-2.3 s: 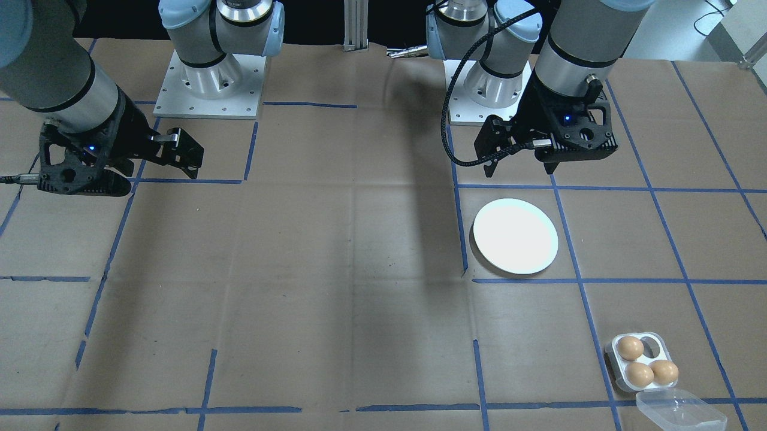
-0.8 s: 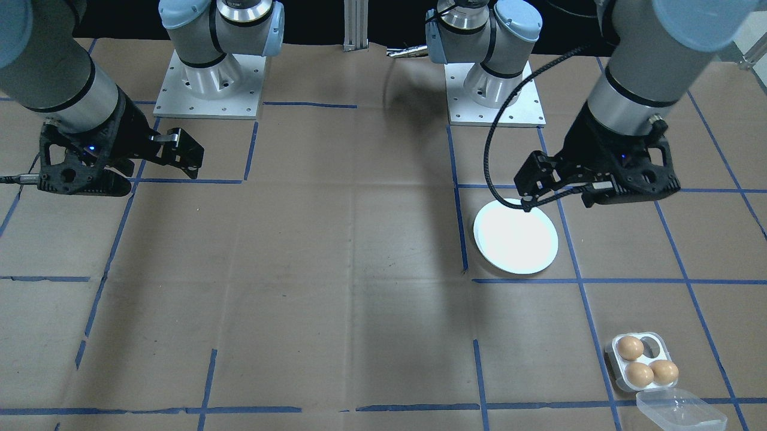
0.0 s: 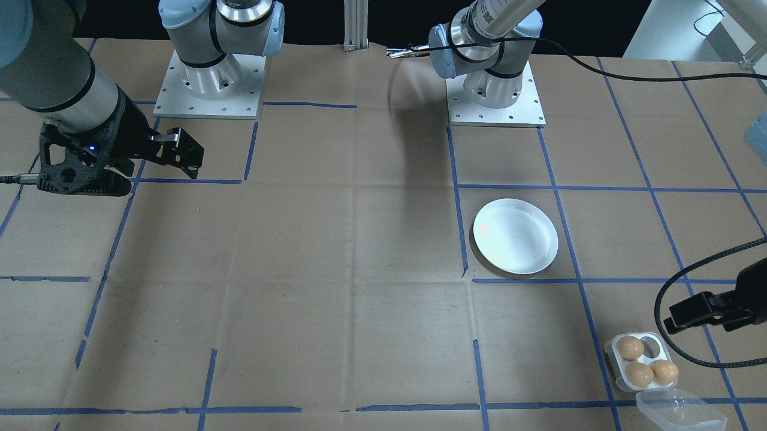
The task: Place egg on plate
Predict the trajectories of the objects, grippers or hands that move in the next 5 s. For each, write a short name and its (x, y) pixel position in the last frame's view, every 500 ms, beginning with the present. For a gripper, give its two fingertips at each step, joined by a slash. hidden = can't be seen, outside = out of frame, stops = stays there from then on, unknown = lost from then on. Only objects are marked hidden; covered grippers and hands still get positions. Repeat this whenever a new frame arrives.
brown egg: (630, 347) (630, 347) (630, 347) (630, 347) (634, 346) (640, 345) (646, 343) (623, 309) (584, 259) (554, 248) (526, 239)
robot's left gripper: (721, 325)/(669, 328) (695, 341)/(647, 342) (663, 349)/(624, 349) (652, 353)/(619, 353) (644, 354)/(617, 354) (635, 354)/(623, 354) (640, 351)/(629, 351) (651, 321)/(640, 322) (584, 263)/(574, 263) (539, 240)/(519, 241) (547, 236)/(507, 239)

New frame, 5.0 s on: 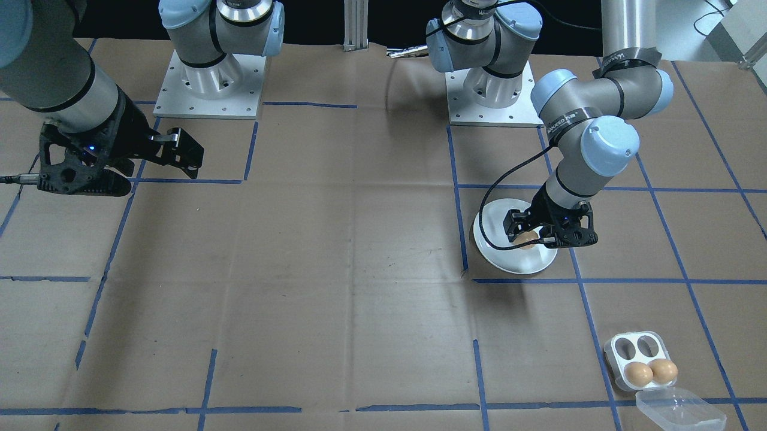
brown egg: (526, 238) (518, 249) (515, 254) (515, 257) stops
robot's left gripper: (546, 236)/(507, 239) (560, 228)/(518, 231) (581, 212)/(536, 214) (621, 249)/(570, 246) (689, 275)/(636, 263) (715, 315)/(663, 288) (723, 360)/(680, 315) (704, 392)/(673, 342) (681, 397)/(655, 348) (671, 393)/(647, 348) (667, 388)/(647, 350)

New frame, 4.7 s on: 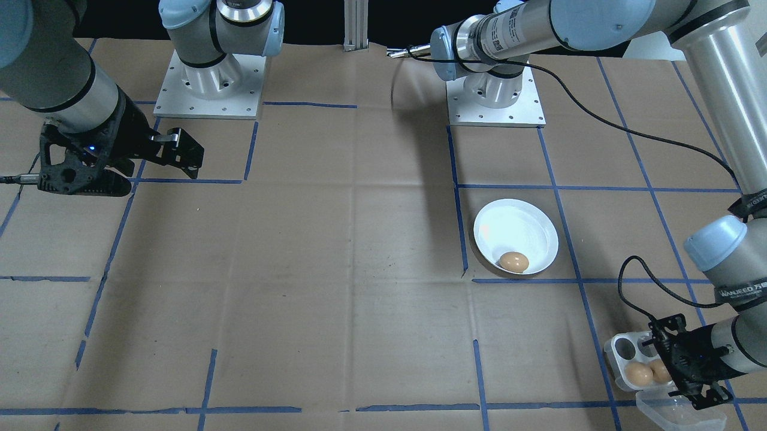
brown egg: (664, 371) (664, 371) (664, 371) (678, 363) (695, 352) (648, 310) (590, 264) (552, 234) (547, 233) (541, 232) (537, 228)
robot's left gripper: (669, 390)/(647, 349) (668, 387)/(648, 351) (668, 383)/(655, 359) (669, 381)/(658, 363) (700, 367)/(688, 349) (682, 316)/(666, 302) (596, 258)/(580, 253) (550, 238)/(535, 237) (553, 237)/(512, 235) (577, 244)/(532, 244) (617, 241)/(569, 248)

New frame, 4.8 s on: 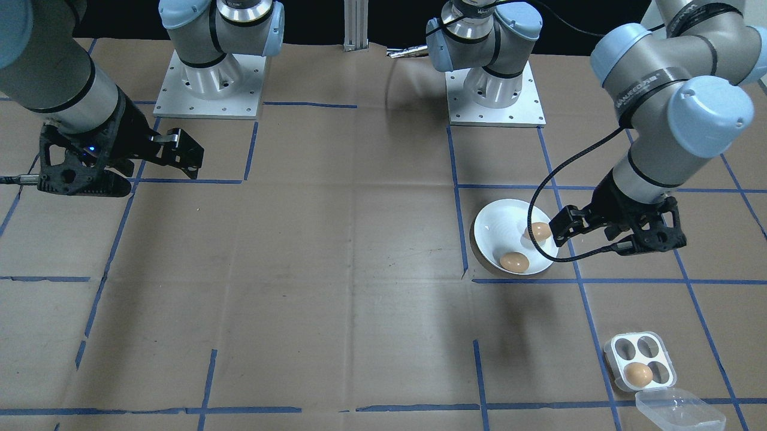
brown egg: (538, 231) (534, 223) (530, 215) stops
brown egg: (639, 374) (639, 374) (639, 374) hidden hidden hidden hidden hidden hidden (536, 239) (523, 241)
robot's left gripper: (604, 238)/(557, 244) (644, 270)/(594, 278) (701, 348)/(650, 354) (680, 375)/(634, 376) (662, 377)/(629, 377) (652, 379)/(630, 379) (648, 379)/(635, 379) (669, 354)/(655, 354) (612, 282)/(599, 283) (539, 241)/(527, 242) (542, 241)/(502, 245)

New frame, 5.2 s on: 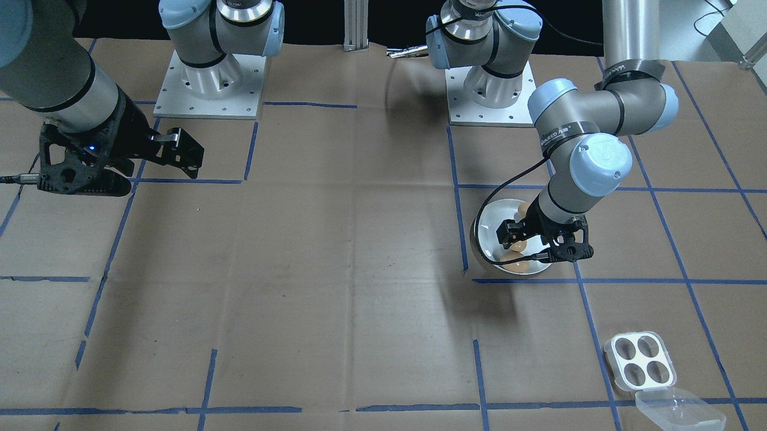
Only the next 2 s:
robot's left gripper: (546, 242)/(505, 246) (575, 225)/(528, 231) (553, 193)/(500, 199) (543, 166)/(487, 171) (541, 159)/(485, 161)

